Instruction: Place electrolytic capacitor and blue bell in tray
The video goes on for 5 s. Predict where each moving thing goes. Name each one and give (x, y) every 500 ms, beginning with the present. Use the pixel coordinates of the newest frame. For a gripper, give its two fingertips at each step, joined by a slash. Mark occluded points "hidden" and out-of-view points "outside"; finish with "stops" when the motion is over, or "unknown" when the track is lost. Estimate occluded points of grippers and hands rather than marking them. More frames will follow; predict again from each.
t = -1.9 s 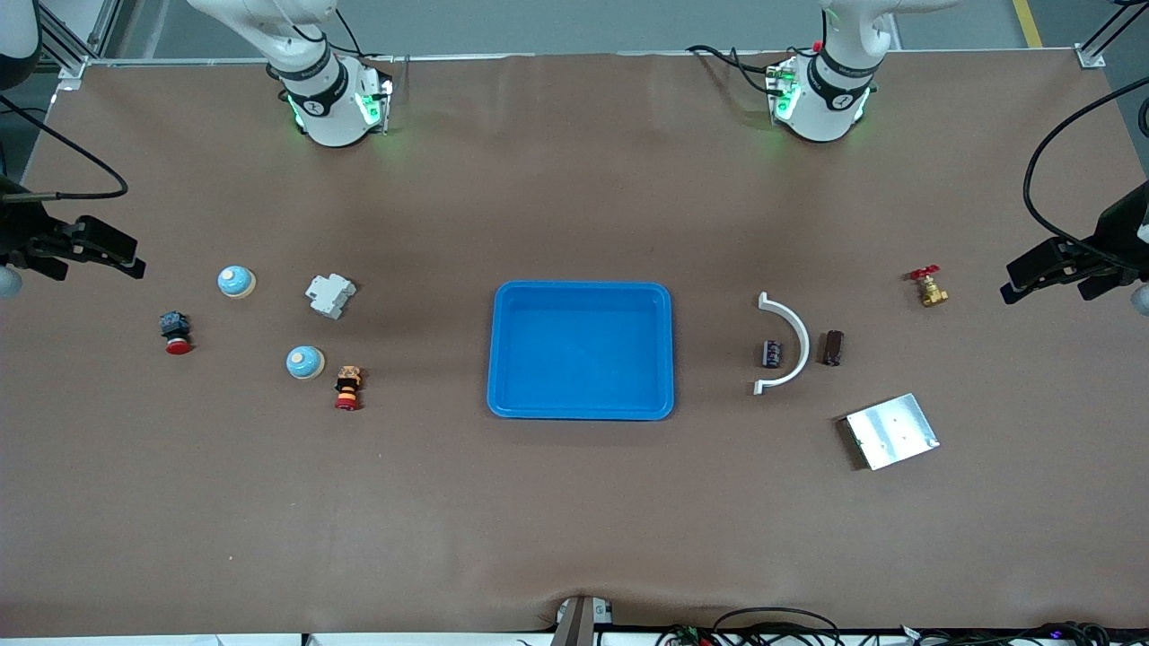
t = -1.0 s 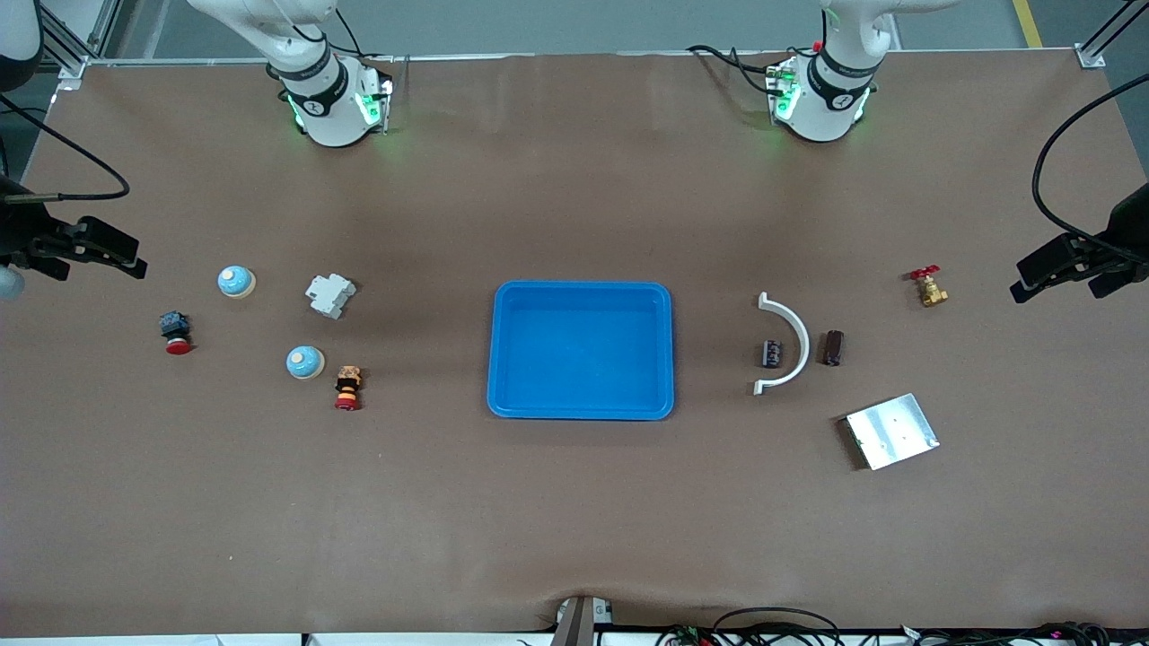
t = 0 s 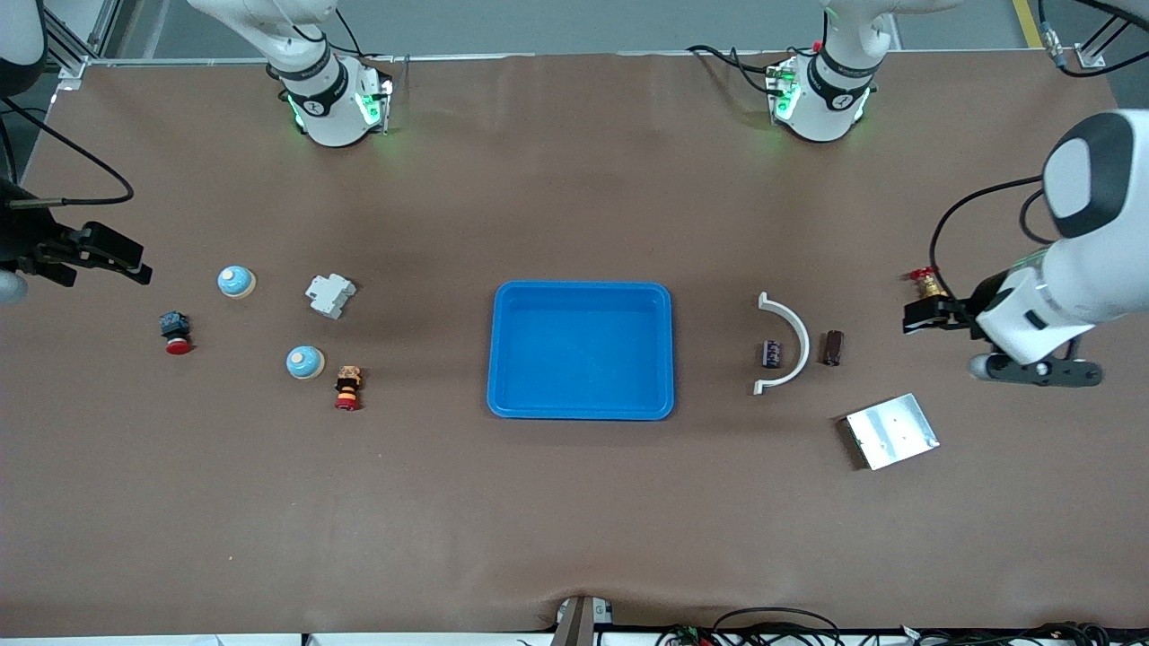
dark brown cylindrical capacitor: (833, 348) (833, 348) (833, 348) (833, 348) (833, 348) (836, 348) (838, 348) (824, 345) (805, 341) (710, 326) (635, 316)
robot's left gripper: (906, 327)/(968, 333) (870, 331)/(925, 339) (838, 333)/(888, 344) (827, 340)/(872, 356) (824, 341)/(869, 356) (835, 348)/(854, 354) (837, 349)/(852, 354) (843, 356)/(859, 357) (798, 343)/(814, 337) (684, 330)/(698, 321) (635, 317)/(648, 309)
robot's right gripper: (78, 281)/(147, 278) (83, 281)/(152, 279) (96, 281)/(163, 278) (125, 286)/(189, 282) (160, 300)/(220, 296) (202, 314)/(258, 310) (242, 323)/(292, 319) (263, 346)/(310, 344) (272, 361)/(316, 360) (278, 366)/(322, 365) (284, 369)/(325, 368)

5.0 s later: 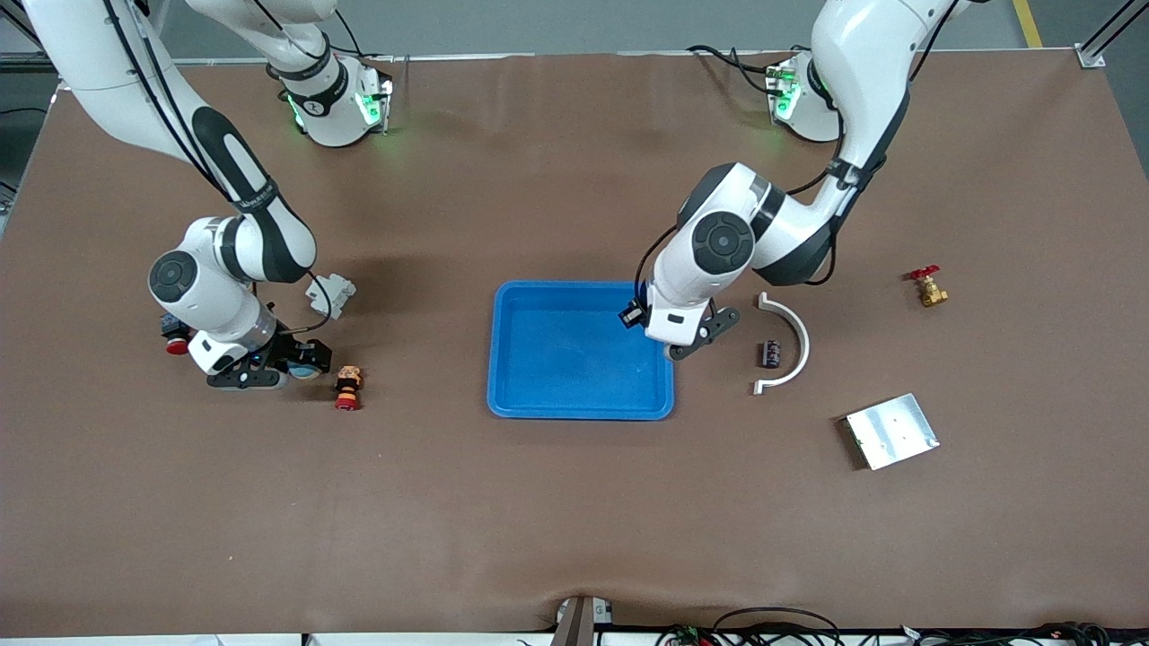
light blue bell: (305, 362) (306, 361) (310, 356) (328, 330) (353, 308) (409, 302) (465, 296) (510, 301) (534, 309) (542, 319) (544, 325)
robot's left gripper: (635, 317)/(648, 308) (632, 303)/(644, 296) (633, 316)/(645, 309) (633, 322)/(646, 315) (629, 334)/(664, 314) (694, 342)/(743, 335) (747, 337)/(797, 342) (750, 340)/(798, 348) (747, 344)/(793, 351) (745, 345)/(789, 351) (756, 350)/(773, 351)
robot's right gripper: (285, 369)/(325, 368) (292, 371)/(321, 370) (293, 363)/(323, 361) (292, 329)/(325, 330) (340, 307)/(374, 312) (394, 292)/(427, 299) (454, 290)/(485, 302) (493, 297)/(522, 311) (521, 301)/(549, 316) (522, 311)/(549, 327) (526, 321)/(552, 337)

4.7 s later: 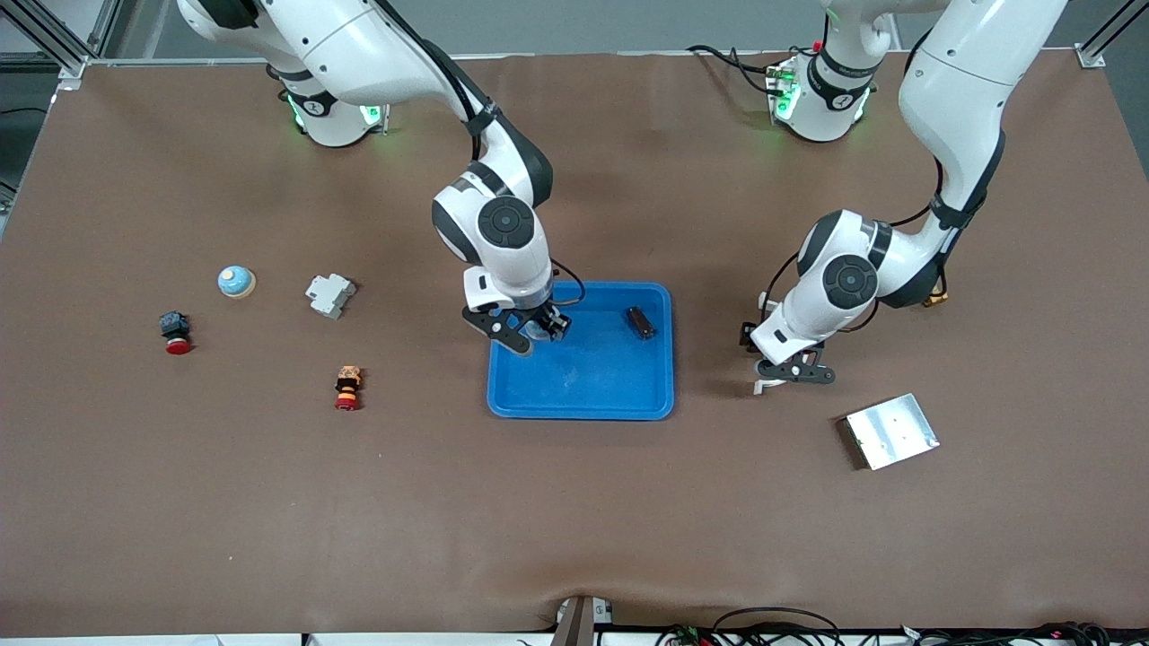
black electrolytic capacitor: hidden hidden (763, 346) (730, 354) (685, 364) (640, 374) (635, 377) (634, 380) (634, 382) hidden (641, 380)
robot's left gripper: (749, 348)/(782, 351) (757, 352)/(773, 352) (765, 354)/(782, 352) (733, 348)/(749, 338) (658, 350)/(671, 337) (626, 374)/(637, 360) (621, 381)/(631, 368) (624, 382)/(635, 369) (627, 384)/(638, 372) (617, 400)/(647, 367) (638, 419)/(669, 383)
robot's right gripper: (525, 320)/(551, 336) (528, 322)/(554, 337) (533, 322)/(558, 337) (539, 320)/(563, 336) (541, 319)/(566, 335) (533, 318)/(571, 341) (479, 329)/(524, 351) (393, 334)/(444, 353) (337, 323)/(393, 337) (292, 314)/(349, 324) (283, 304)/(336, 312)

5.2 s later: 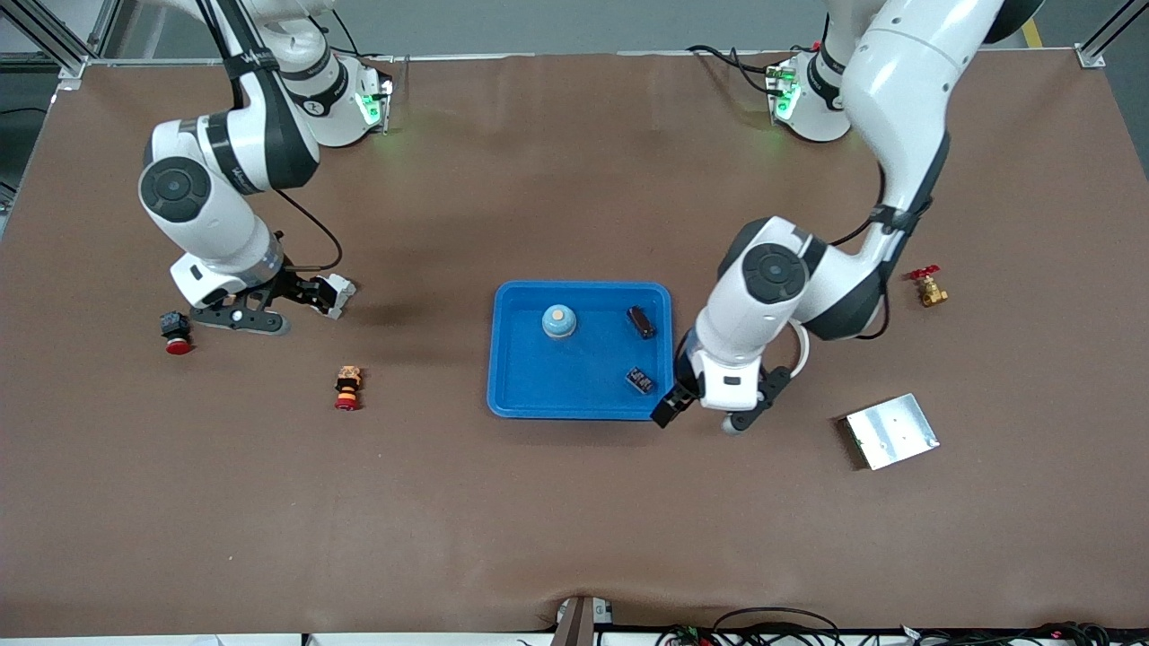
robot's left gripper: (663, 421)/(698, 387) (741, 398)/(788, 382) (844, 387)/(898, 377) (914, 340)/(974, 324) (974, 286)/(1044, 280) (1005, 282)/(1079, 277) (1017, 301)/(1088, 295) (1014, 299)/(1086, 293) (999, 295)/(1071, 289) (999, 293)/(1072, 286) (985, 289)/(1056, 280)
robot's right gripper: (271, 301)/(323, 309) (245, 286)/(296, 289) (219, 278)/(268, 276) (195, 267)/(241, 263) (197, 274)/(242, 269) (212, 283)/(255, 278) (213, 284)/(256, 278) (213, 283)/(256, 278) (221, 285)/(253, 280) (222, 285)/(251, 282) (225, 299)/(255, 293)

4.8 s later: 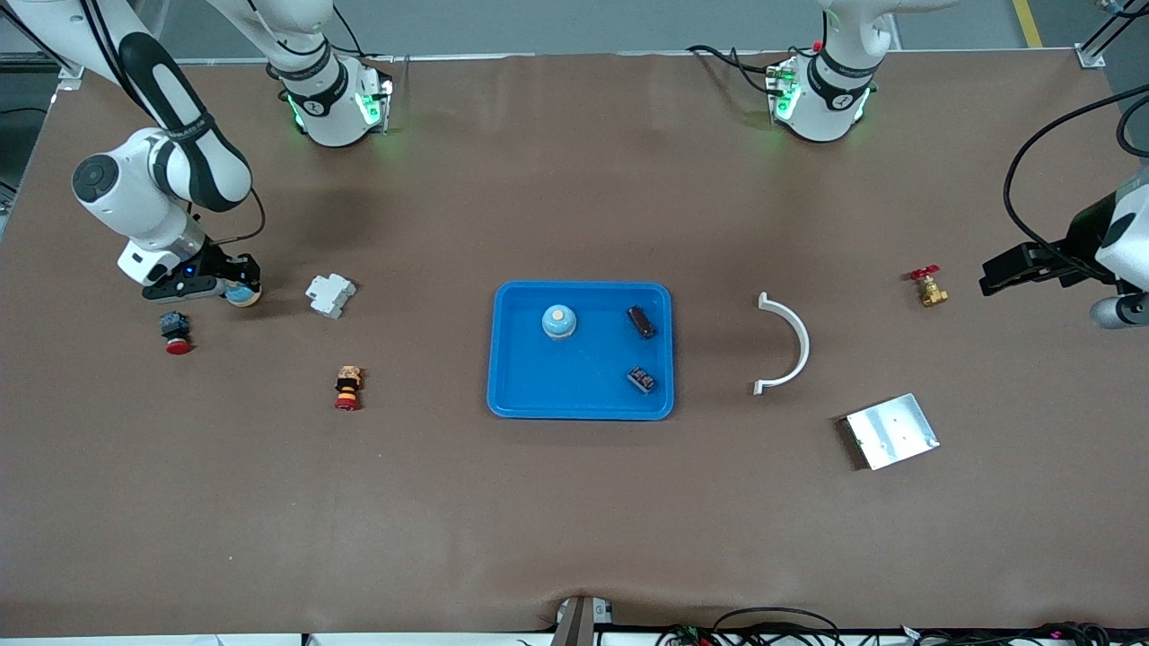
light blue bell: (241, 291) (252, 302) (281, 309) (340, 319) (409, 335) (479, 350) (520, 356) (536, 363) (550, 364) stops
robot's left gripper: (986, 289)/(1057, 281) (987, 286)/(1060, 280) (980, 275)/(1053, 270) (973, 260)/(1045, 255) stops
robot's right gripper: (225, 293)/(254, 288) (236, 305)/(266, 300) (259, 309)/(293, 308) (330, 312)/(366, 315) (424, 337)/(458, 344) (470, 346)/(502, 357) (504, 347)/(534, 360) (518, 354)/(546, 368) (537, 354)/(564, 369) stops

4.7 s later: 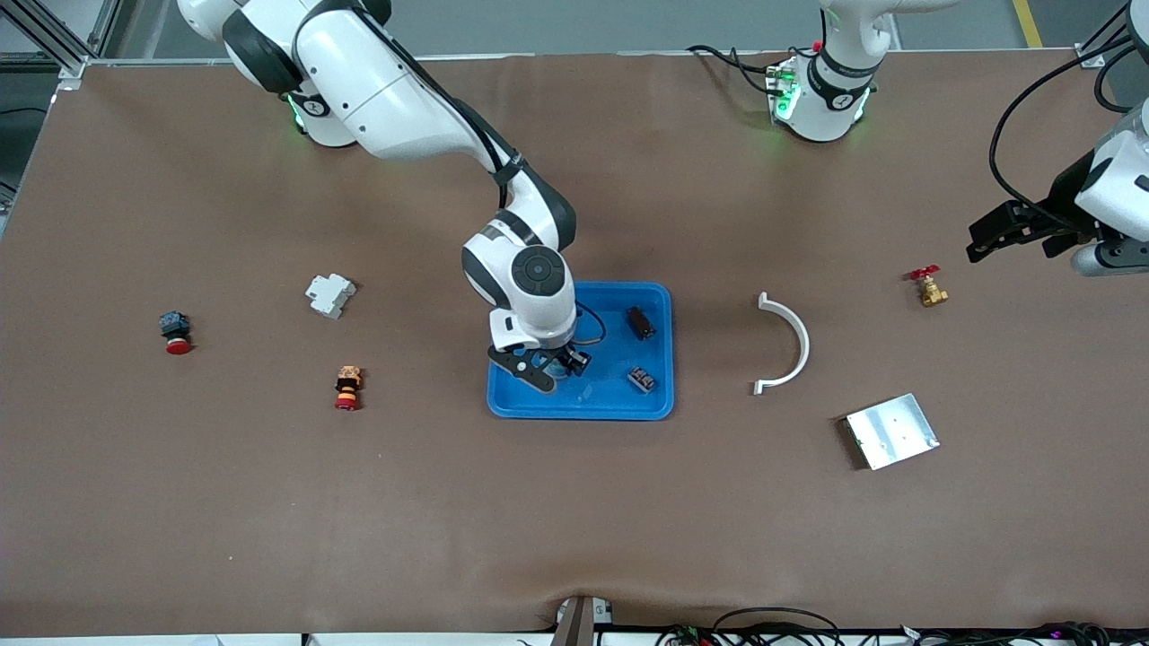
robot's right gripper: (543, 355)/(569, 370) (543, 355)/(569, 370) (539, 359)/(566, 374) (535, 363)/(563, 377) (533, 364)/(562, 378) (518, 363)/(559, 383) (493, 352)/(539, 372) (451, 344)/(503, 360) (404, 339)/(461, 352) (276, 352)/(342, 355) (179, 344)/(249, 345)

